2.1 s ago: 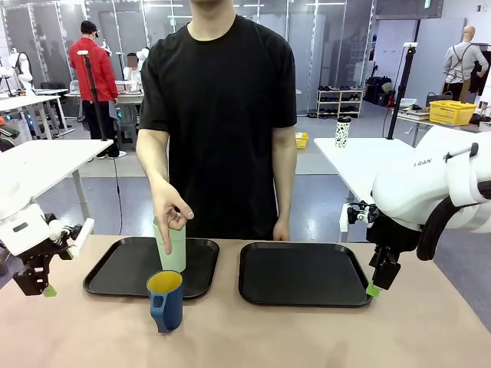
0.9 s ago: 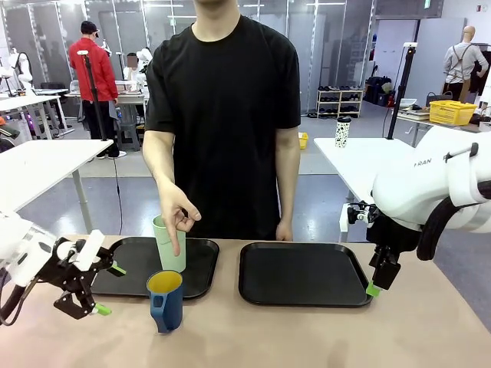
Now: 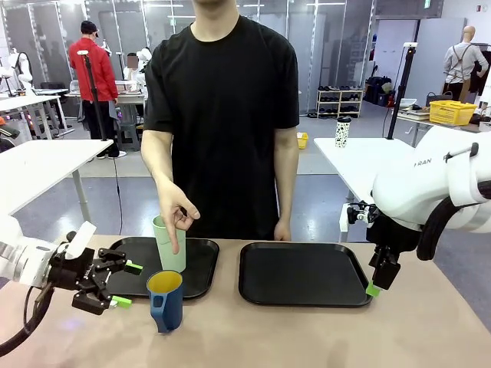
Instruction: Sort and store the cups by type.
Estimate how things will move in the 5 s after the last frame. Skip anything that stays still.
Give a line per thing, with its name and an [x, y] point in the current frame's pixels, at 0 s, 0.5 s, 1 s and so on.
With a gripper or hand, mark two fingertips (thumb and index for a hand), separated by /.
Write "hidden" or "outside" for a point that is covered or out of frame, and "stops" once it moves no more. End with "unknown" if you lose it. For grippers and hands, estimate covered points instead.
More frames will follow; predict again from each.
hand on the left: [198, 217]/[176, 252] [199, 217]/[176, 253] [200, 218]/[178, 253] [201, 219]/[180, 254] [202, 220]/[181, 255] [204, 219]/[184, 255] [204, 219]/[182, 254] [202, 219]/[180, 253] [203, 204]/[187, 230] [200, 188]/[195, 196] [172, 236]/[168, 246]
robot's left gripper: [131, 303]/[142, 271] [132, 302]/[143, 270] [131, 302]/[142, 272] [136, 306]/[148, 277] [141, 300]/[154, 272] [147, 309]/[161, 281] [153, 310]/[167, 282] [161, 310]/[176, 282] [170, 312]/[186, 285] [180, 309]/[189, 293] [176, 312]/[189, 290]

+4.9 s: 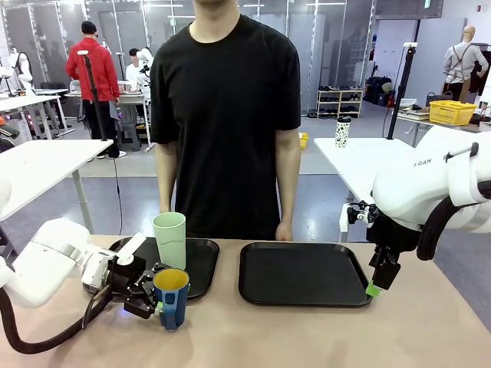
blue mug with yellow interior: [172, 298] [172, 298] [193, 290] [226, 276] [235, 273] [244, 269] [257, 265] [272, 261] [277, 261] stops
robot's left gripper: [176, 312]/[189, 290] [177, 312]/[189, 290] [200, 304]/[211, 282] [233, 290]/[242, 267] [236, 290]/[244, 266] [253, 281]/[255, 259] [274, 271]/[272, 251] [289, 263]/[284, 245] [289, 266]/[284, 249] [289, 269]/[283, 253] [288, 272]/[281, 252]

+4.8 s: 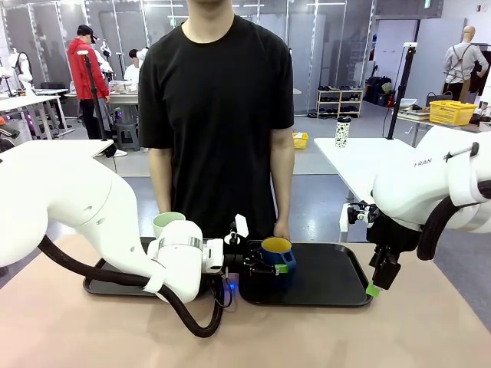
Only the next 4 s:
robot's left gripper: [289, 271]/[282, 251] [287, 274]/[280, 254] [285, 275]/[277, 254] [280, 279]/[272, 257] [271, 281]/[262, 259] [263, 279]/[252, 256] [250, 280]/[237, 256] [248, 282]/[235, 259] [248, 282]/[235, 259]

